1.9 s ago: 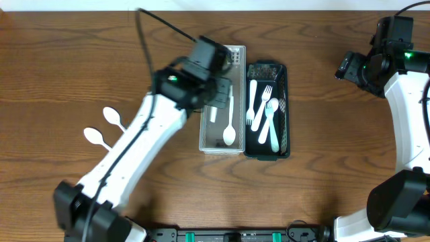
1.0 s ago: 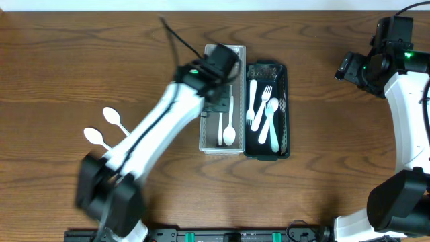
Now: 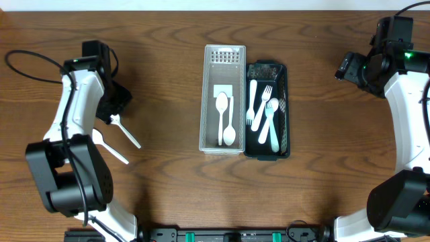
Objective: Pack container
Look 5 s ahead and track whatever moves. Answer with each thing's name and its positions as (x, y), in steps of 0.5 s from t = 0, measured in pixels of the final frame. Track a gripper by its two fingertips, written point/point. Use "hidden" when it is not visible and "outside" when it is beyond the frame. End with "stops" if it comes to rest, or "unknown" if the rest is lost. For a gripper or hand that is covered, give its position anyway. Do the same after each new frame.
white plastic spoon: (122, 127) (122, 127) (122, 127) (122, 127) (121, 126) (141, 125) (175, 124) (210, 123) stops
robot's left gripper: (111, 118)/(122, 105) (114, 133)/(126, 120) (113, 132)/(126, 120) (116, 135)/(129, 124) (121, 129)/(122, 128) (127, 129)/(127, 128) (191, 97)/(192, 97) (219, 117)/(222, 118) (204, 96)/(222, 101) (68, 124)/(100, 99) (79, 160)/(99, 132)

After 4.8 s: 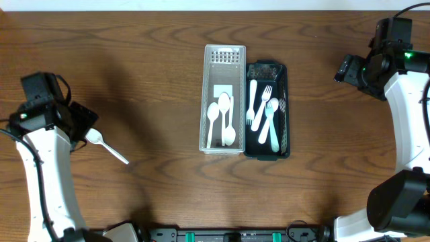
white plastic spoon: (105, 145) (105, 145) (105, 145) (106, 145) (109, 149) (167, 98) (218, 111) (218, 119) stops
robot's left gripper: (65, 152)/(87, 122) (89, 161)/(108, 135) (97, 155)/(113, 135) (105, 146)/(107, 143) (109, 148)/(110, 148) (167, 89)/(168, 89) (221, 105)/(221, 105) (214, 111)/(225, 114) (167, 74)/(196, 76) (97, 69)/(132, 59) (92, 90)/(129, 79)
robot's right gripper: (342, 74)/(370, 87) (341, 76)/(370, 89) (341, 77)/(370, 90) (342, 77)/(370, 90) (342, 78)/(371, 90) (342, 78)/(371, 90) (342, 78)/(371, 91) (342, 78)/(371, 91) (328, 63)/(363, 73) (312, 34)/(349, 38) (317, 61)/(355, 64)

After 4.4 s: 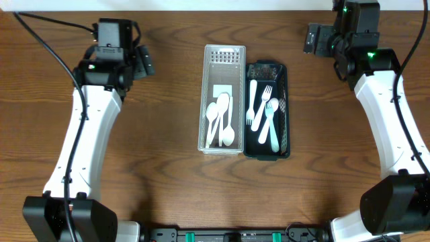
robot's left gripper: (103, 68)/(139, 59) (94, 85)/(130, 74) (96, 133)/(134, 123) (104, 162)/(139, 153) (104, 163)/(139, 154) (104, 163)/(139, 154) (104, 163)/(139, 154) (104, 163)/(139, 154) (104, 164)/(139, 155) (98, 158)/(132, 146) (96, 146)/(130, 135)
robot's right gripper: (311, 31)/(347, 35) (314, 56)/(351, 59) (322, 115)/(360, 121) (316, 160)/(350, 165) (315, 166)/(350, 171) (316, 145)/(352, 146) (314, 135)/(352, 134) stops

